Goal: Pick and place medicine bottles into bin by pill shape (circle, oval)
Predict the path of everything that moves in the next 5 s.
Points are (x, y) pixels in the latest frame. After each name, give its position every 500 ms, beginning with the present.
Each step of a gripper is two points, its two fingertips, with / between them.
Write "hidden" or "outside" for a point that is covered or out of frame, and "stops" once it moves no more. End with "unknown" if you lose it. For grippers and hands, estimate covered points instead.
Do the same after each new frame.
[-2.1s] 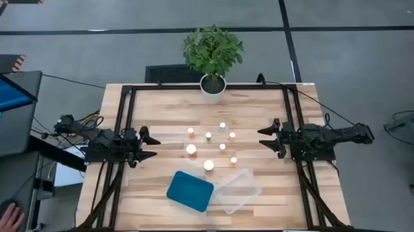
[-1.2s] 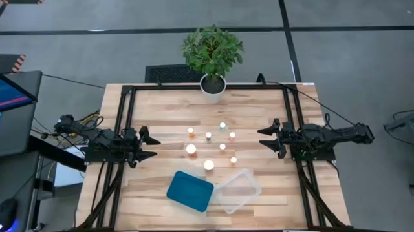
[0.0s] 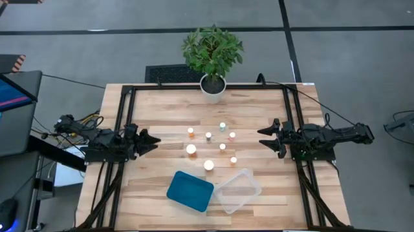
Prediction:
robot's left gripper: (161, 140)/(158, 146) (157, 126)/(154, 127) (153, 113)/(149, 116) (165, 111)/(172, 120) (183, 110)/(187, 122) (188, 119)/(190, 130) (182, 120)/(186, 130) (188, 123)/(192, 133) (191, 124)/(194, 134) stops
robot's right gripper: (260, 141)/(258, 132) (261, 137)/(258, 133) (275, 123)/(269, 119) (271, 121)/(271, 111) (263, 126)/(264, 116) (263, 127)/(264, 118) stops

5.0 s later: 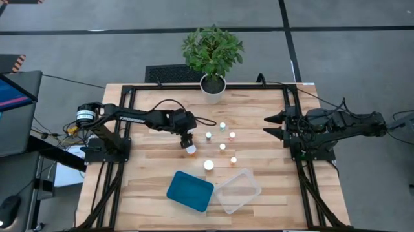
small orange pill bottle: (191, 133) (191, 133) (191, 133) (192, 131) (187, 162) (182, 179) hidden hidden hidden hidden hidden
robot's left gripper: (190, 126)/(192, 135) (190, 128)/(192, 134) (190, 130)/(191, 134) (192, 129)/(193, 133) (186, 160)/(187, 166) (182, 178)/(184, 184) (182, 180)/(184, 186) (181, 176)/(182, 181) stops

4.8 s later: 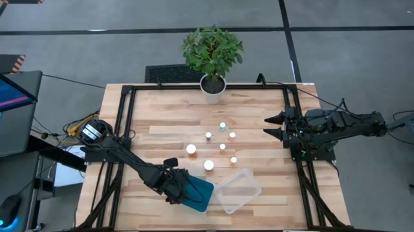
robot's left gripper: (181, 178)/(182, 183) (181, 176)/(182, 185) (181, 176)/(183, 188) (185, 160)/(189, 173) (192, 141)/(196, 153) (193, 141)/(196, 152) (192, 142)/(195, 153) (191, 143)/(194, 154) (192, 145)/(193, 153) (197, 145)/(198, 152) (190, 146)/(192, 161)

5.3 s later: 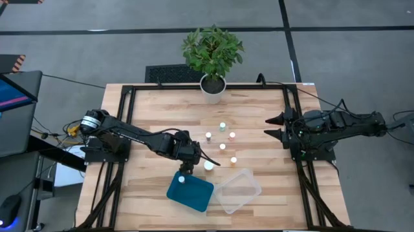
robot's left gripper: (191, 147)/(193, 161) (192, 145)/(194, 159) (192, 147)/(193, 160) (193, 151)/(194, 158) (198, 149)/(199, 158) (188, 176)/(190, 187) (179, 183)/(182, 193) (181, 185)/(183, 195) (179, 186)/(182, 196) (178, 183)/(181, 192) (179, 182)/(181, 192)

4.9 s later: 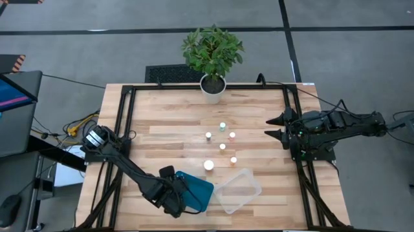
robot's left gripper: (179, 183)/(181, 192) (180, 183)/(183, 194) (179, 183)/(183, 195) (179, 183)/(183, 196) (177, 181)/(181, 194) (198, 152)/(204, 165) (213, 149)/(217, 162) (216, 150)/(220, 163) (216, 148)/(220, 161) (215, 149)/(219, 161) (218, 145)/(221, 157)

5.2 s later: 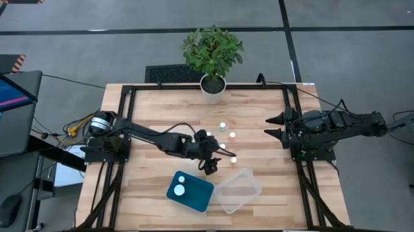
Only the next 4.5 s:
robot's left gripper: (216, 147)/(220, 159) (212, 151)/(215, 163) (211, 149)/(212, 162) (207, 157)/(207, 173) (210, 157)/(209, 173) (211, 158)/(210, 173) (209, 159)/(208, 170) (210, 158)/(210, 166) (213, 155)/(214, 164) (217, 150)/(217, 160)

